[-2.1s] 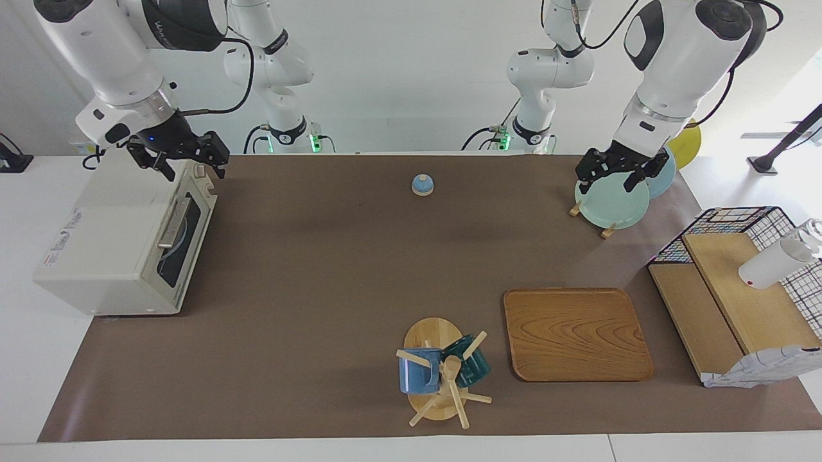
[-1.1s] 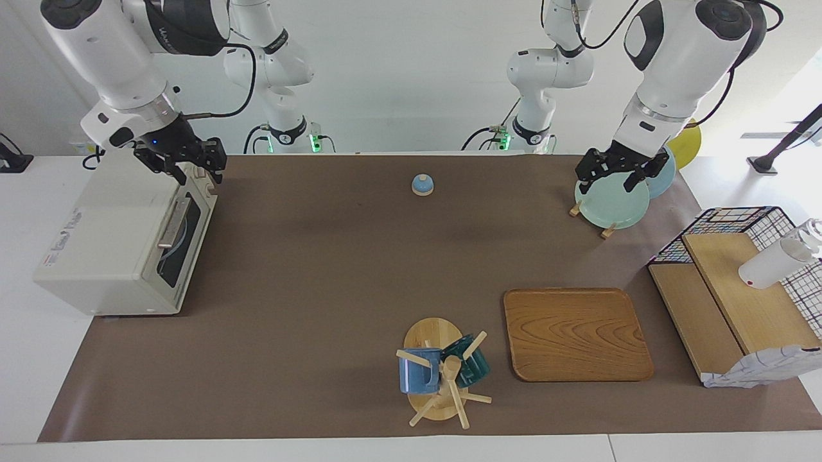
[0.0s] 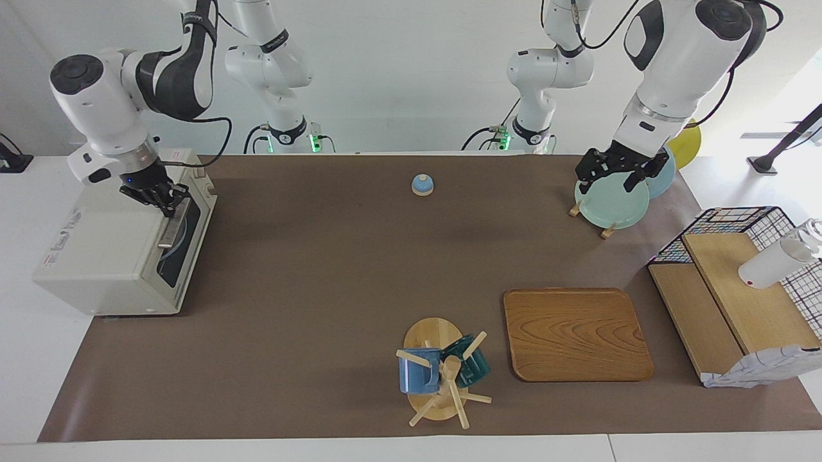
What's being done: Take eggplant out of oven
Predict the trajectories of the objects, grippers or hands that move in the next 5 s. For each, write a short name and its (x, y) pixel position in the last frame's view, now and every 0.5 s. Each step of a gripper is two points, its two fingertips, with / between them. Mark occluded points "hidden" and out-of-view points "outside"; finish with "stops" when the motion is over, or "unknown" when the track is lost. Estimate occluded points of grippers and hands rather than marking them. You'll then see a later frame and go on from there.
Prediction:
toaster oven door: (184, 243) (184, 243) (185, 243) (189, 243) (196, 244) (203, 247) (215, 254) (220, 258) stops
dark purple eggplant: hidden hidden hidden (159, 240) (161, 240) (164, 239) (172, 237) (178, 237) stops
robot's right gripper: (170, 214)/(170, 214) (170, 214)/(171, 214) (173, 214)/(174, 214) (187, 216)/(187, 216) (206, 221)/(206, 221) (224, 228)/(224, 228) (249, 244)/(249, 244) (259, 255)/(259, 255) stops

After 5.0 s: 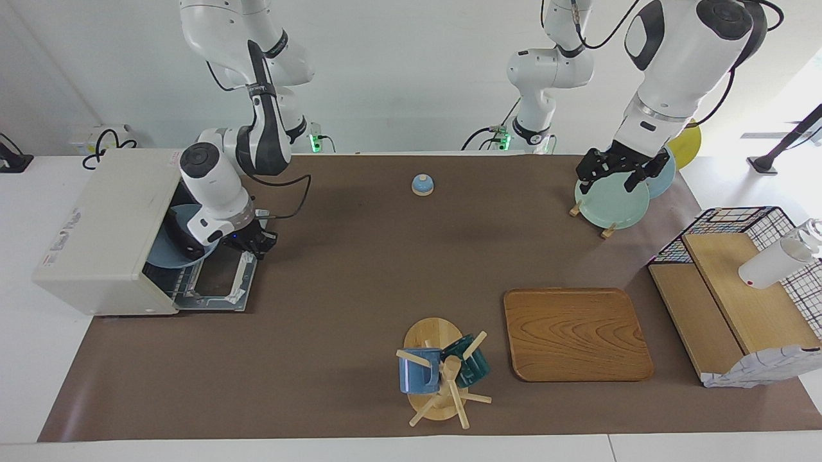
light blue plate: (179, 236) (181, 236) (182, 236) (182, 236) (183, 236) (184, 236) (184, 239) (220, 237) (306, 227) (376, 227) (401, 236)
dark purple eggplant: (181, 237) (184, 237) (184, 237) (184, 237) (184, 237) (184, 237) (185, 238) (214, 238) (296, 228) (370, 226) (400, 234)
robot's right gripper: (259, 257)/(260, 257) (254, 254)/(254, 254) (226, 245)/(245, 245) (222, 242)/(244, 242) (216, 237)/(238, 237) (213, 235)/(233, 235) (220, 233)/(221, 233) (250, 229)/(251, 229) (338, 218)/(339, 219) (416, 227)/(417, 227) (438, 231)/(439, 231)

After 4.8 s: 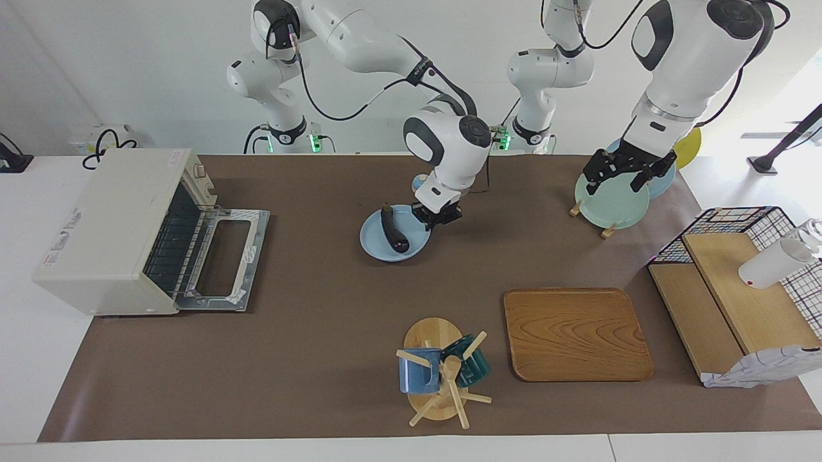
toaster oven door: (224, 261) (224, 261) (224, 261) (224, 261) (224, 261) (224, 261) (219, 257) (202, 250) (184, 243) stops
light blue plate: (394, 234) (408, 238) stops
dark purple eggplant: (393, 231) (408, 238) (412, 240) (416, 240) (413, 239) (414, 240) (413, 239) (412, 239) (413, 241) (424, 247) (492, 274)
robot's left gripper: (593, 191)/(634, 188) (593, 191)/(634, 188) (593, 191)/(634, 188) (581, 191)/(623, 189) (478, 193)/(516, 193) (406, 208)/(440, 210) (396, 237)/(428, 238) (397, 244)/(428, 245) (404, 247)/(417, 248) (409, 250)/(423, 251) (475, 273)/(490, 272)
robot's right gripper: (428, 229)/(429, 230) (444, 236)/(448, 236) (426, 233)/(452, 233) (347, 234)/(351, 234) (286, 257)/(286, 257) (264, 261)/(264, 261) (261, 259)/(261, 259) (215, 228)/(215, 228) (180, 216)/(181, 216) (181, 187)/(197, 187) (164, 186)/(210, 183)

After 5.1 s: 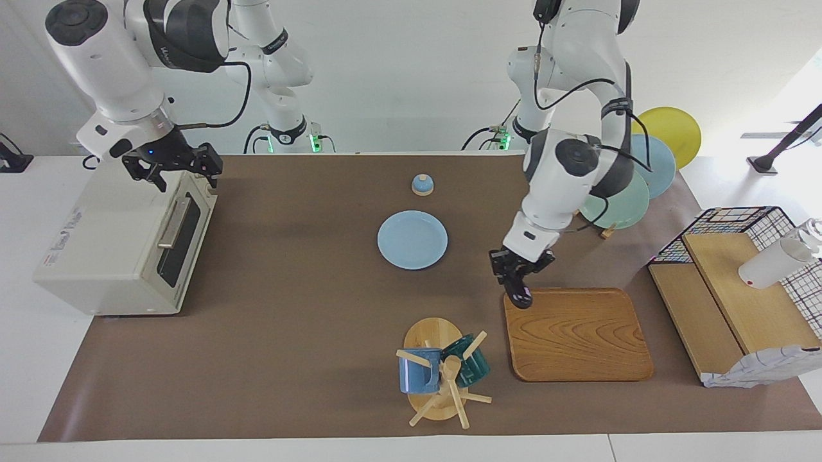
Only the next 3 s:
dark purple eggplant: (514, 282) (570, 327) (577, 337) stops
robot's left gripper: (503, 284)/(518, 283) (557, 327)/(573, 326) (567, 340)/(581, 338) (561, 339)/(583, 338) (582, 324)/(620, 321) (614, 234)/(655, 229) (598, 181)/(639, 177)

